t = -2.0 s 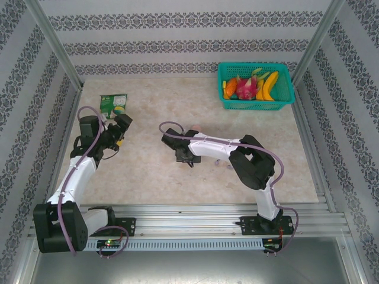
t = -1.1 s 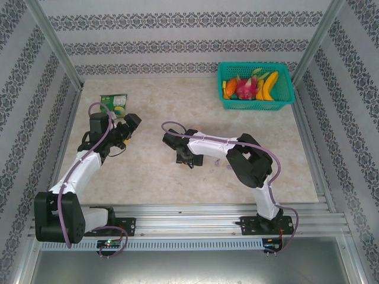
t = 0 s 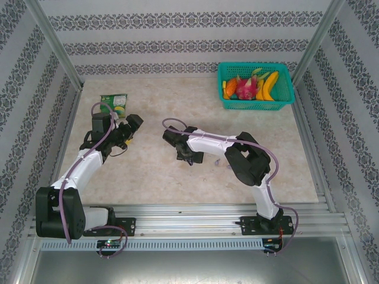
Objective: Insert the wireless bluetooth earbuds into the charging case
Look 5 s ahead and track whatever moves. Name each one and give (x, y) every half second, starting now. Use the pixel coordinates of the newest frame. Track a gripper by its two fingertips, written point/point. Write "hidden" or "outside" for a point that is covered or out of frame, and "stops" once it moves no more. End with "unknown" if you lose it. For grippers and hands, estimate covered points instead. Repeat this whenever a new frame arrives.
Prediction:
purple charging case: (190, 160) (190, 160) (190, 160) (190, 160) (192, 158) (194, 153) (197, 157) (197, 159) (197, 159) (196, 151) (195, 143)
robot's left gripper: (133, 136)/(143, 122) (135, 137)/(145, 123) (136, 137)/(146, 123) (137, 137)/(147, 123) (137, 142)/(148, 129) (148, 146)/(160, 137) (147, 145)/(160, 136) (149, 143)/(161, 133) (150, 143)/(163, 133) (153, 145)/(165, 137) (170, 149)/(181, 146)
robot's right gripper: (187, 156)/(199, 158) (186, 155)/(198, 157) (186, 156)/(198, 159) (186, 156)/(197, 159) (189, 157)/(199, 160) (191, 147)/(200, 150) (195, 155)/(204, 157) (193, 155)/(205, 158) (195, 156)/(205, 158) (194, 150)/(203, 153) (192, 138)/(200, 143)

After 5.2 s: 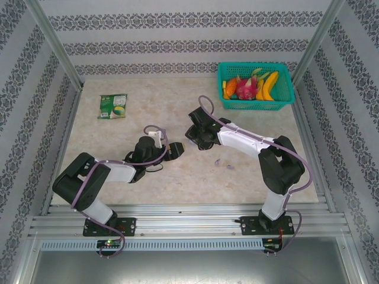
purple charging case: (194, 141) (191, 139) (193, 137) (192, 137) (191, 137) hidden hidden hidden (189, 134) (192, 136) (193, 136)
robot's left gripper: (175, 148)/(184, 146) (179, 145)/(186, 144) (184, 142)/(191, 140) (181, 140)/(188, 138) (181, 140)/(188, 138) (183, 138)/(188, 137) (185, 137)/(188, 136) (187, 136)/(189, 135) (188, 137)/(190, 137) (189, 137)/(190, 137) (191, 140)/(192, 140)
robot's right gripper: (191, 136)/(198, 142) (188, 134)/(195, 141) (191, 132)/(197, 139) (190, 131)/(196, 138) (188, 132)/(194, 139) (183, 132)/(189, 139) (183, 131)/(189, 139) (183, 130)/(191, 139) (199, 113)/(208, 126) (205, 131)/(216, 136) (197, 131)/(206, 133)

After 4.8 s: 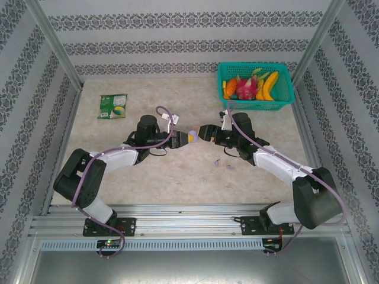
robot's right gripper: (199, 131)/(208, 134) (196, 135)/(205, 137) (196, 136)/(205, 139) (201, 137)/(209, 140) (201, 136)/(209, 138) (197, 138)/(204, 141) (201, 134)/(208, 137) (202, 132)/(207, 135) (200, 134)/(205, 136) stops

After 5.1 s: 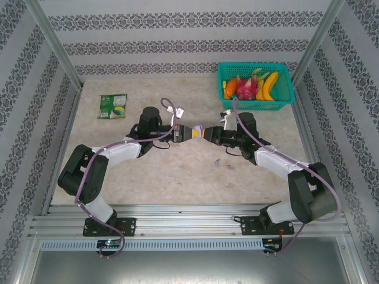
purple charging case: (198, 131) (200, 130) (200, 125) (201, 120) (196, 125) (191, 129) (191, 130) (191, 130) (191, 130) (190, 129) (182, 124)
robot's left gripper: (197, 133)/(198, 134) (197, 133)/(199, 133) (193, 130)/(200, 132) (185, 110)/(195, 117) (183, 123)/(191, 127) (186, 129)/(190, 132) (187, 132)/(191, 133) stops
robot's right gripper: (201, 133)/(203, 134) (202, 133)/(202, 134) (204, 130)/(204, 130) (205, 119)/(205, 119) (203, 121)/(203, 121) (197, 129)/(197, 129) (196, 128)/(196, 128) (195, 129)/(195, 129) (196, 128)/(196, 128) (196, 129)/(201, 125) (210, 127)/(221, 125)

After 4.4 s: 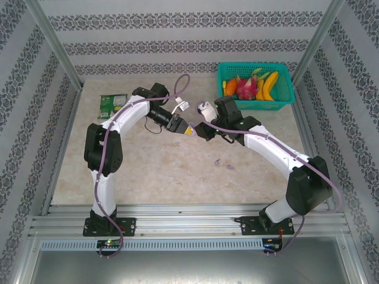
purple charging case: (192, 130) (184, 125) (176, 120) (168, 114) (169, 112) stops
robot's left gripper: (190, 134)/(191, 134) (190, 133)/(191, 134) (184, 122)/(186, 123) (170, 119)/(173, 120) (171, 116)/(174, 117) (171, 114)/(174, 115) (172, 115)/(175, 116) stops
robot's right gripper: (196, 129)/(198, 128) (208, 127)/(219, 123) (215, 138)/(227, 141) (210, 154)/(223, 157) (208, 161)/(221, 163) (204, 161)/(216, 163) (196, 156)/(209, 157) (203, 153)/(215, 155) (199, 158)/(210, 159) (201, 156)/(213, 157) (202, 162)/(214, 163)

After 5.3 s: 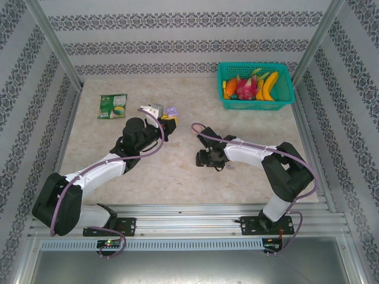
purple charging case: (172, 112) (172, 112) (172, 112) (173, 113) (174, 114) (176, 114) (178, 117) (179, 118) (179, 112) (178, 106) (178, 103)
robot's left gripper: (173, 117)/(176, 118) (174, 117)/(177, 118) (174, 117)/(177, 118) (174, 117)/(177, 119) (176, 119)/(179, 120) (178, 118)/(180, 120) (181, 124)/(183, 126) (179, 121)/(182, 124) (173, 109)/(176, 112) (179, 107)/(182, 110) (181, 107)/(184, 110)
robot's right gripper: (201, 163)/(212, 164) (204, 163)/(215, 163) (205, 163)/(214, 163) (207, 163)/(214, 163) (208, 163)/(212, 162) (207, 157)/(211, 157) (215, 140)/(219, 140) (212, 113)/(215, 113) (197, 102)/(201, 102) (184, 101)/(188, 100) (181, 102)/(184, 102)

